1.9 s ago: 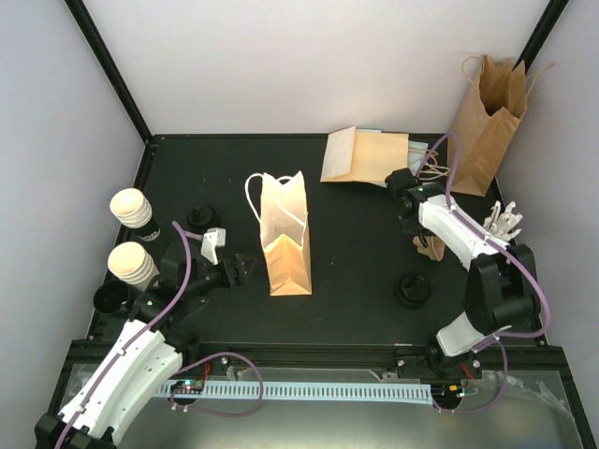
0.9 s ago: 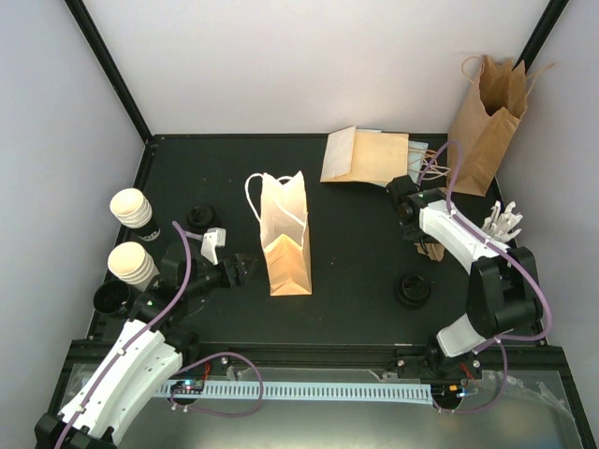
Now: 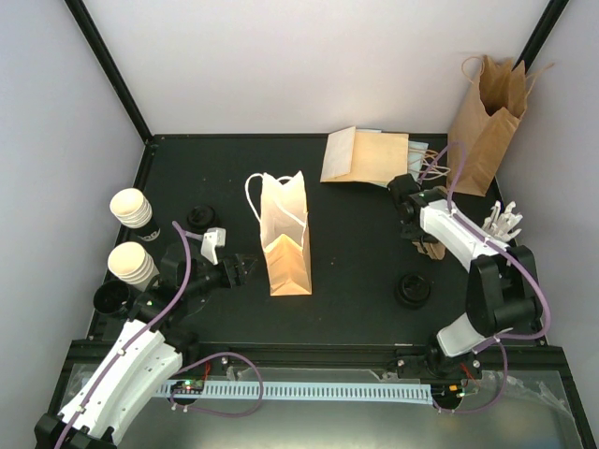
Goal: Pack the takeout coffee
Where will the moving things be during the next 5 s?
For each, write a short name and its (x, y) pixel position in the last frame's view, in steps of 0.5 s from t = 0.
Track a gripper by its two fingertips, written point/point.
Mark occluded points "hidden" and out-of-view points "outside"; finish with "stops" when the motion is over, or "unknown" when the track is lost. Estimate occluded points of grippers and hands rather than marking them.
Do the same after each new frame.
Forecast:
brown pulp cup carrier: (433, 223) (440, 220) (428, 217) (395, 219) (365, 219) (352, 216) (335, 230) (329, 247) (332, 259) stops
stack of pulp cup carriers: (435, 223) (442, 220) (431, 218) (415, 211) (401, 203) (394, 190) (395, 205) (398, 217) stops
left gripper: (257, 257)/(257, 262) (257, 257)/(257, 262) (257, 257)/(257, 262) (257, 258)/(257, 262) (256, 258)/(257, 262) (253, 254)/(254, 260) (250, 250)/(251, 255) (247, 246)/(248, 251) (244, 244)/(245, 250) (242, 242)/(243, 248) (241, 240)/(242, 246)
right gripper: (420, 247)/(431, 242) (420, 247)/(434, 242) (417, 246)/(426, 240) (382, 241)/(390, 237) (352, 237)/(357, 234) (339, 236)/(344, 232) (329, 258)/(336, 255) (326, 275)/(333, 271) (328, 279)/(335, 275) (324, 264)/(341, 282) (324, 240)/(345, 266)

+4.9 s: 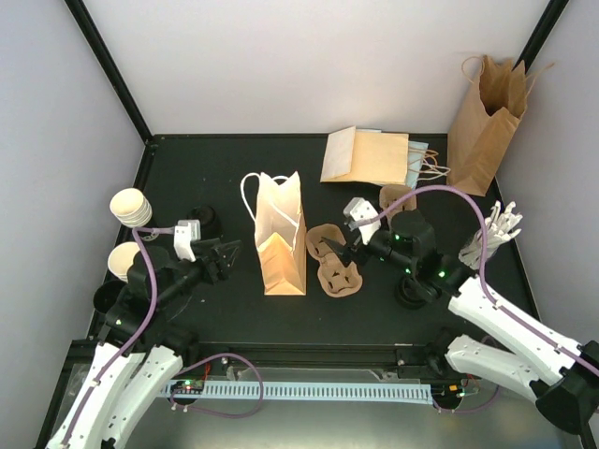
brown pulp cup carrier: (333, 261) (333, 261) (333, 261) (333, 261) (333, 259) (334, 261) (335, 246) (336, 229) (329, 211) (321, 196) (314, 193)
left gripper: (241, 240)/(241, 246) (241, 240)/(242, 246) (241, 240)/(242, 246) (242, 240)/(243, 246) (243, 239)/(244, 245) (243, 239)/(244, 244) (243, 239)/(244, 244) (240, 231)/(241, 239) (251, 222)/(251, 229) (263, 210)/(263, 215) (256, 214)/(256, 220)
right gripper: (322, 239)/(344, 265) (335, 247)/(345, 271) (334, 251)/(339, 271) (333, 254)/(338, 273) (332, 256)/(335, 271) (333, 260)/(334, 268) (331, 249)/(332, 255) (326, 234)/(327, 238) (327, 215)/(328, 218) (324, 199)/(325, 204) (317, 194)/(318, 199)

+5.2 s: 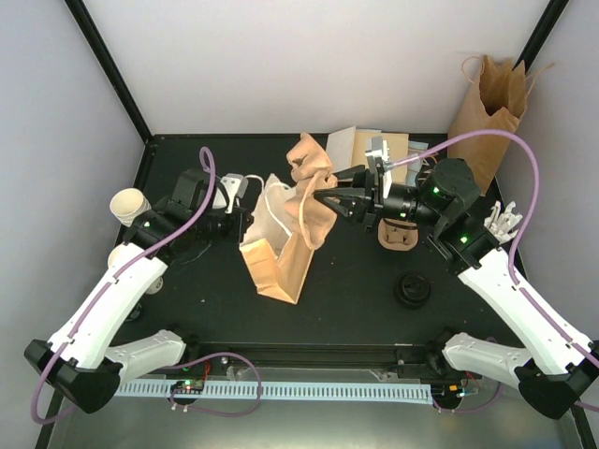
paper bag with white handles: (279, 239) (270, 227) (270, 242) (276, 240) (280, 239) (286, 238) (290, 245) stops
brown pulp cup carrier: (311, 192) (311, 196) (306, 213) (306, 244) (307, 258) (310, 270) (321, 268) (318, 255) (312, 260) (310, 259) (304, 253)
left gripper: (254, 216)/(253, 222) (247, 212)/(246, 218) (254, 234)/(252, 238) (254, 234)/(252, 239) (258, 236)/(256, 241) (263, 239)/(262, 244) (270, 241)/(268, 246) (271, 241)/(270, 246) (271, 233)/(269, 237) stops
right gripper: (314, 192)/(314, 196) (314, 195)/(314, 199) (308, 208)/(309, 213) (306, 241)/(307, 245) (309, 255)/(310, 260) (315, 270)/(316, 274) (323, 263)/(323, 268) (320, 251)/(321, 256) (312, 256)/(313, 261) (309, 255)/(310, 260) (306, 247)/(307, 252)

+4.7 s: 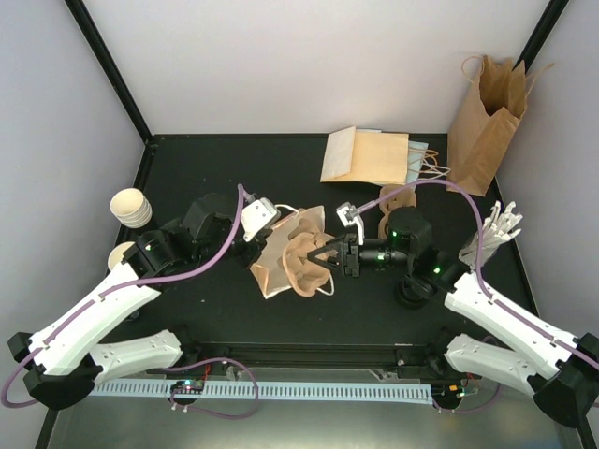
paper bag with white handles: (292, 251) (293, 248) (295, 249) (296, 246) (300, 245) (300, 250) (302, 261) (302, 266) (304, 268) stops
brown pulp cup carrier: (308, 257) (301, 249) (295, 253) (295, 251) (300, 250) (294, 258) (290, 266) (290, 268) (292, 268) (295, 268) (297, 267)
left gripper: (272, 229)/(271, 234) (274, 231)/(272, 236) (276, 233)/(274, 238) (276, 232)/(274, 237) (277, 232)/(275, 237) (278, 232)/(276, 237) (280, 232)/(278, 237) (286, 235)/(284, 239) (289, 238)/(287, 242) (292, 241)/(290, 245) (294, 242)/(293, 246)
right gripper: (307, 254)/(308, 258) (305, 241)/(306, 246) (301, 244)/(302, 249) (303, 240)/(304, 245) (311, 239)/(312, 244) (304, 248)/(305, 252) (297, 260)/(299, 266) (294, 266)/(296, 272) (295, 268)/(297, 273) (298, 268)/(300, 274) (300, 268)/(302, 274)

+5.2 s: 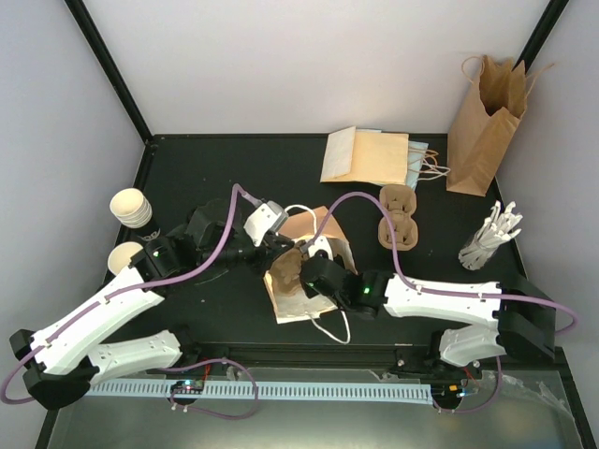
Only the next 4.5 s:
paper bag with white handles: (310, 266) (316, 266) (321, 271) (318, 268) (315, 266) stops
brown pulp cup carrier: (298, 267) (305, 267) (314, 277) (312, 280) stops
left gripper: (295, 242)/(294, 246) (299, 240)/(299, 244) (297, 241)/(297, 245) (288, 238)/(288, 244) (245, 227)/(248, 241) (184, 212)/(192, 239) (182, 213)/(187, 242) (201, 223)/(212, 247) (236, 232)/(257, 248) (257, 239)/(260, 248)
right gripper: (301, 268)/(303, 274) (307, 266)/(309, 272) (315, 271)/(319, 277) (310, 273)/(315, 280) stops

